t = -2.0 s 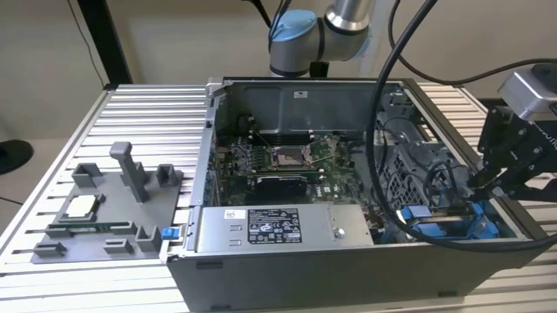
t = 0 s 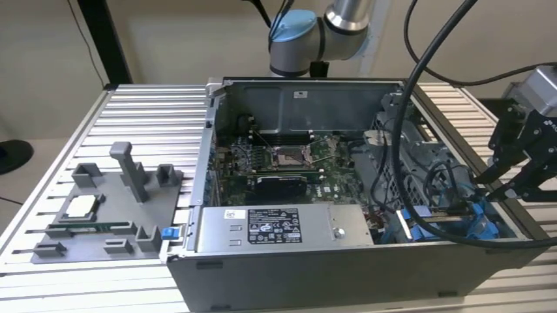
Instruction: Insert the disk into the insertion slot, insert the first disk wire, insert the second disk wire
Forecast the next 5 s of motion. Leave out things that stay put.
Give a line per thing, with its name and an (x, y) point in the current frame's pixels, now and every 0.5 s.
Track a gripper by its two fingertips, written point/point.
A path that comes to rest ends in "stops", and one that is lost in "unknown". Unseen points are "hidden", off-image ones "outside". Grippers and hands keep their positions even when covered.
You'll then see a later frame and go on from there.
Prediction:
black disk cable: (444, 175) (444, 175) (444, 175) (445, 174) (446, 173) (444, 170) (440, 167) (435, 164) (432, 164) stops
gripper: (478, 158)/(510, 214) (477, 159)/(508, 214) (483, 190)/(483, 190) (484, 189)/(484, 189) (485, 187)/(485, 187) (485, 181)/(485, 181) (476, 180)/(476, 180) (465, 180)/(465, 180) (456, 181)/(456, 181) (458, 183)/(458, 183) (453, 185)/(453, 185)

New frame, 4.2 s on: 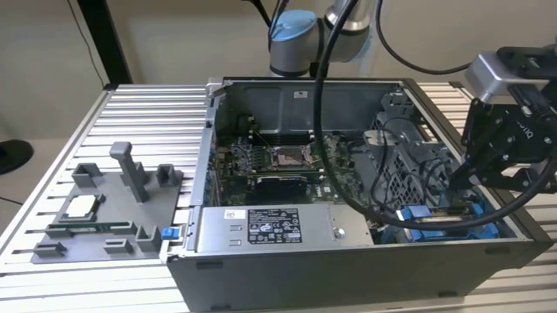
black disk cable: (431, 163) (430, 165) (429, 166) (428, 167) (427, 168) (427, 170) stops
gripper: (458, 182)/(458, 182) (455, 184)/(455, 184) (451, 186)/(451, 186) (449, 188)/(449, 188) (447, 191)/(447, 191) (446, 195)/(446, 195) (447, 197)/(447, 197) stops

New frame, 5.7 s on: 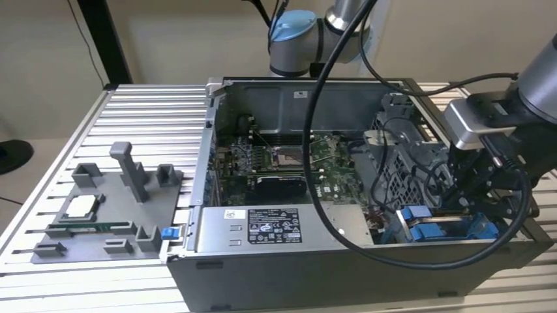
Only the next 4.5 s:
gripper: (449, 201)/(449, 201) (449, 201)/(449, 201) (449, 201)/(449, 201) (449, 202)/(449, 202) (448, 204)/(448, 204) (447, 205)/(447, 205) (439, 173)/(468, 230) (445, 163)/(477, 220) (453, 151)/(487, 209) (461, 139)/(498, 197)

